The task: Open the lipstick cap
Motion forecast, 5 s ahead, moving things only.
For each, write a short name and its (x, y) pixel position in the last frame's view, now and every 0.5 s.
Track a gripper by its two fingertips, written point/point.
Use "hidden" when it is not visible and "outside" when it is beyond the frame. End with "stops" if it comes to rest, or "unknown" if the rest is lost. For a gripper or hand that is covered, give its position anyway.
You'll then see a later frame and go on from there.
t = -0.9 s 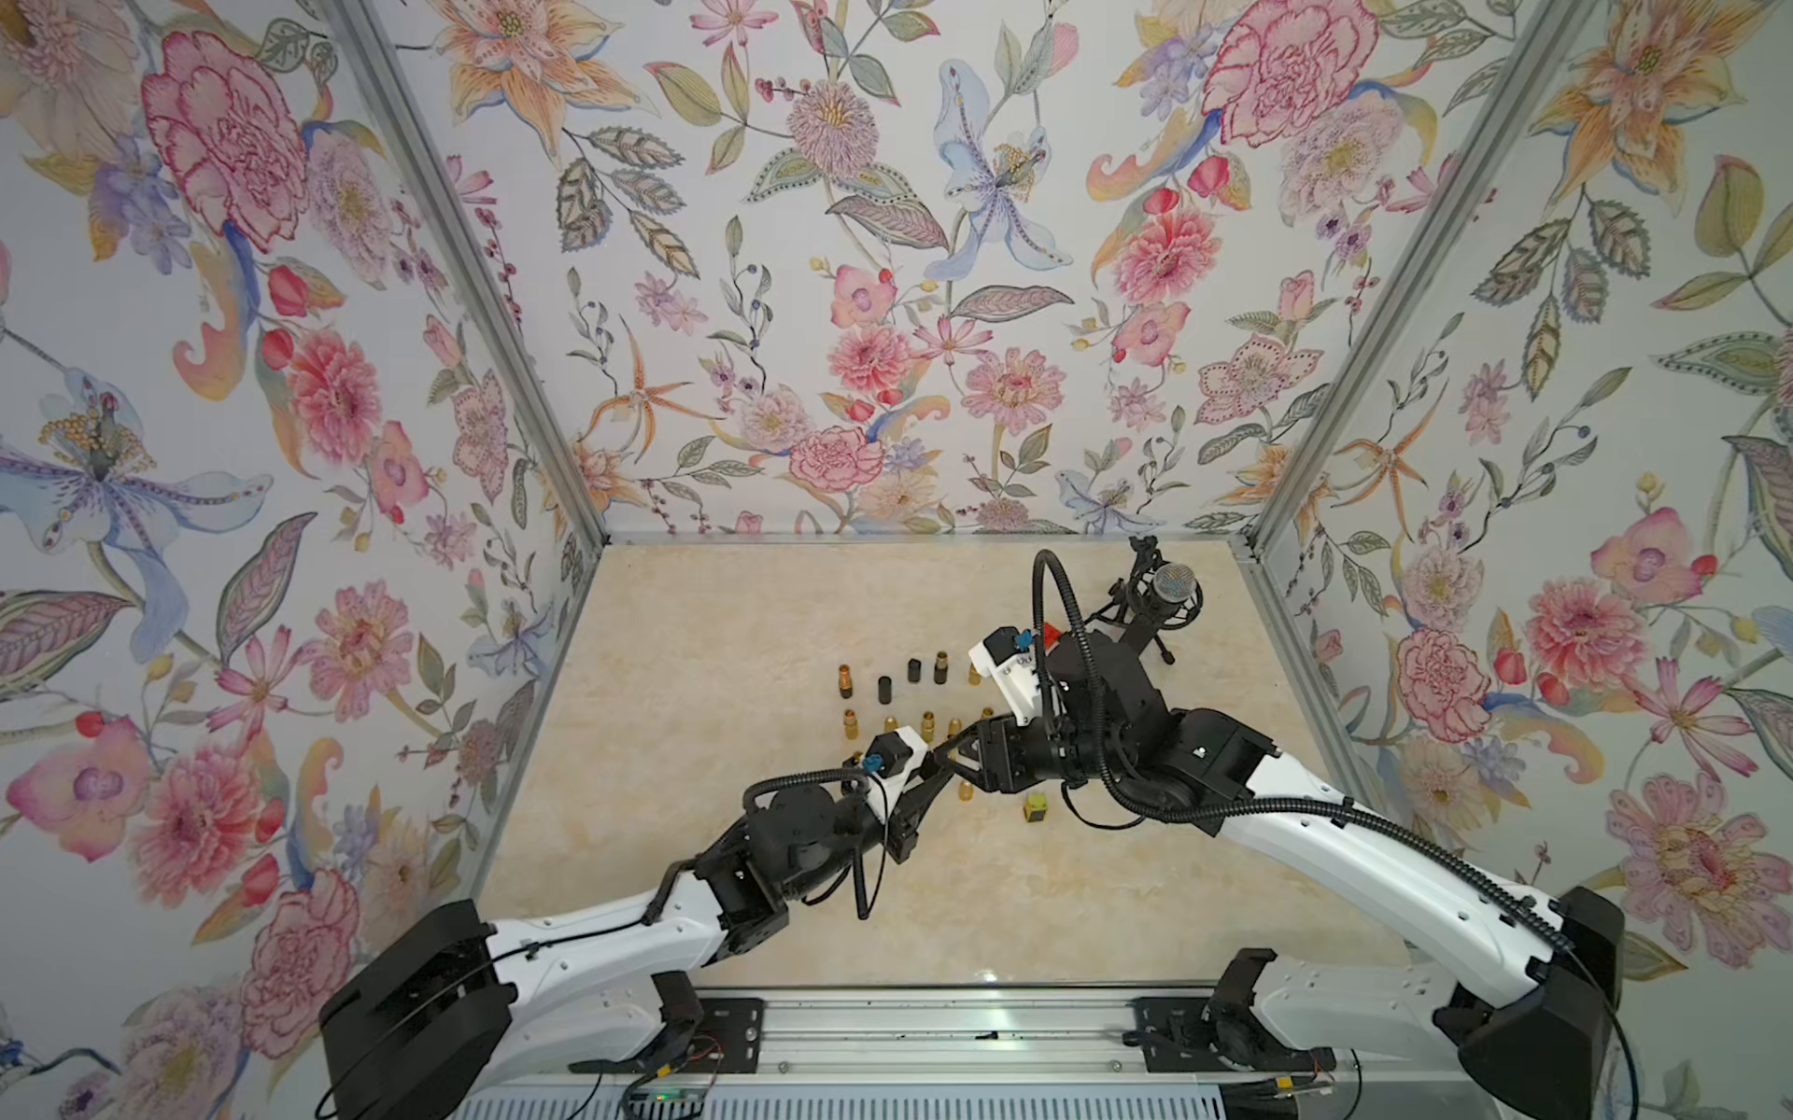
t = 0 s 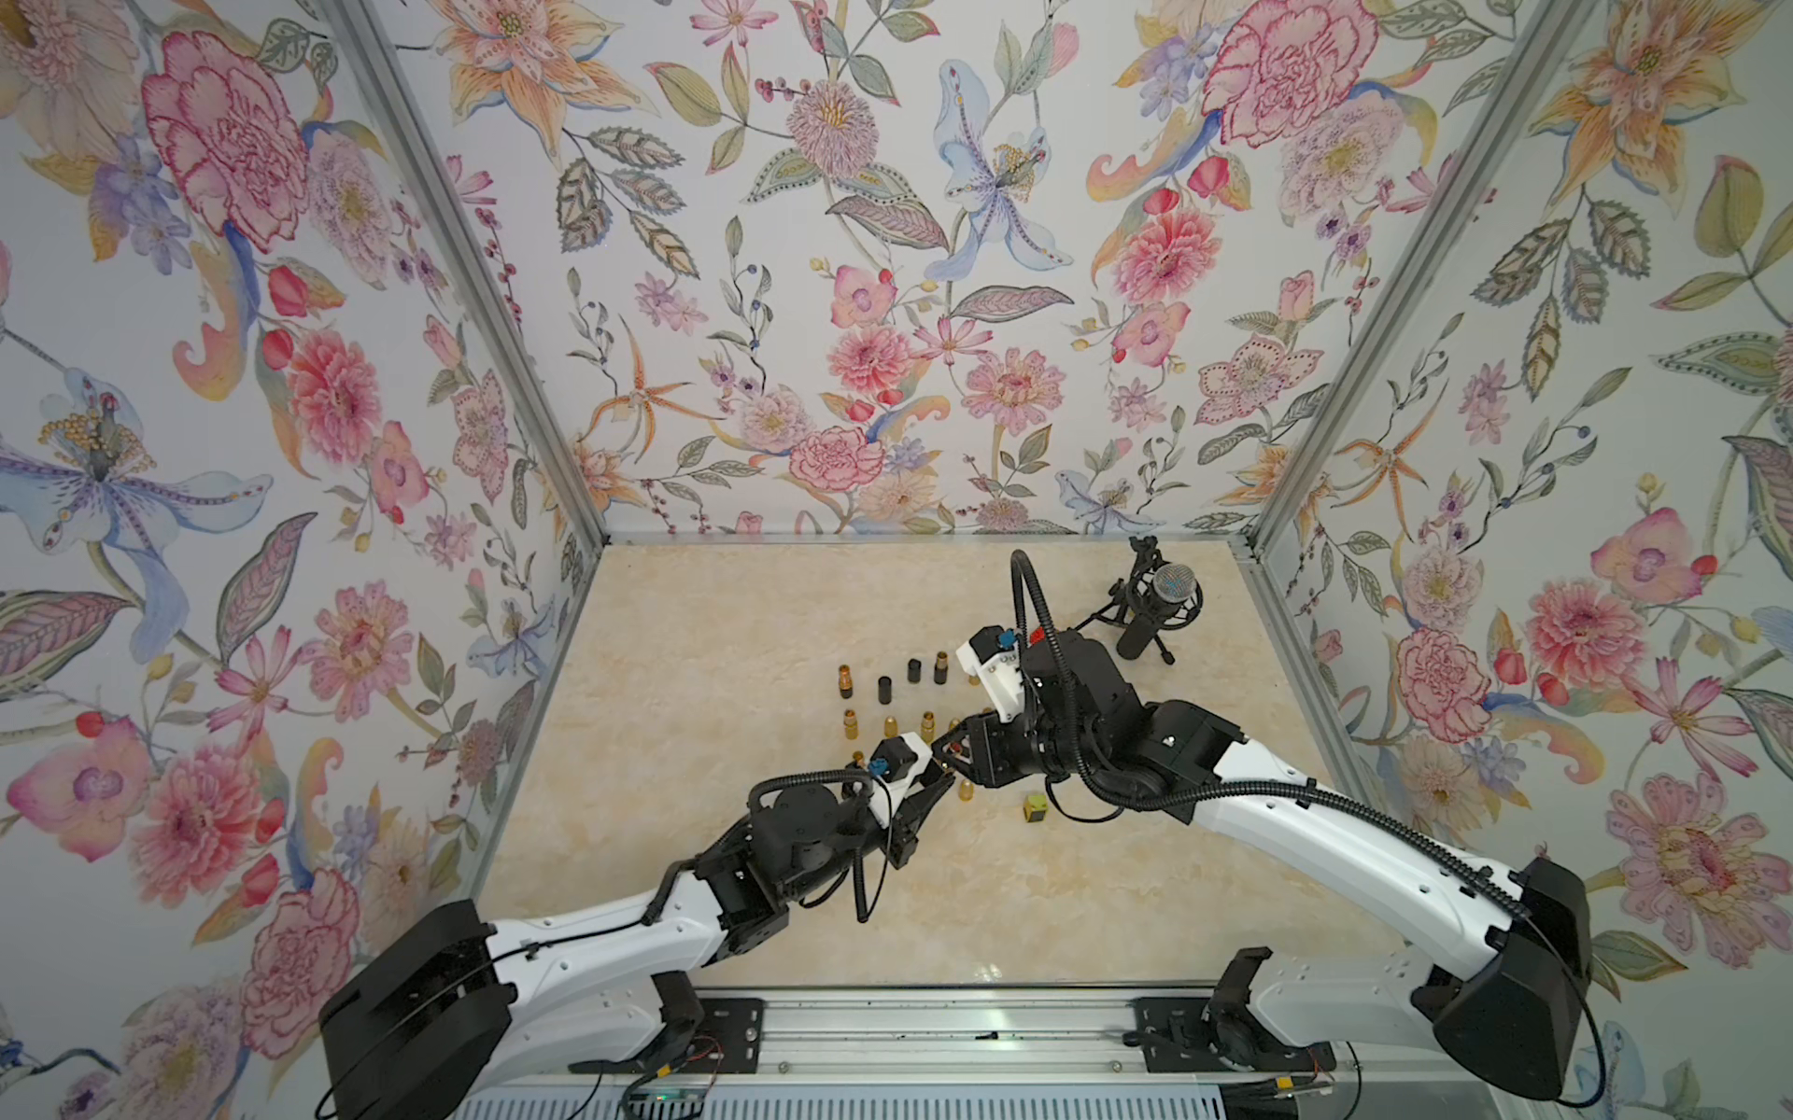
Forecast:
gold and black lipstick: (944, 753) (944, 753) (947, 753) (969, 764) hidden hidden hidden hidden hidden (1000, 790) (1000, 790)
left gripper: (952, 767)/(936, 753) (952, 767)/(936, 753) (955, 770)/(936, 753) (969, 798)/(908, 759) (927, 792)/(857, 773) (916, 784)/(846, 770) (914, 782)/(844, 768) (864, 757)/(786, 751) (781, 716)/(692, 724) (698, 675)/(597, 697) (698, 683)/(614, 700)
right gripper: (938, 756)/(944, 742) (938, 756)/(944, 742) (941, 756)/(947, 742) (964, 767)/(975, 753) (1006, 787)/(1014, 773) (992, 790)/(1006, 778) (990, 792)/(1006, 780) (1036, 784)/(1054, 768) (1115, 770)/(1135, 747) (1193, 756)/(1216, 725) (1165, 736)/(1222, 711)

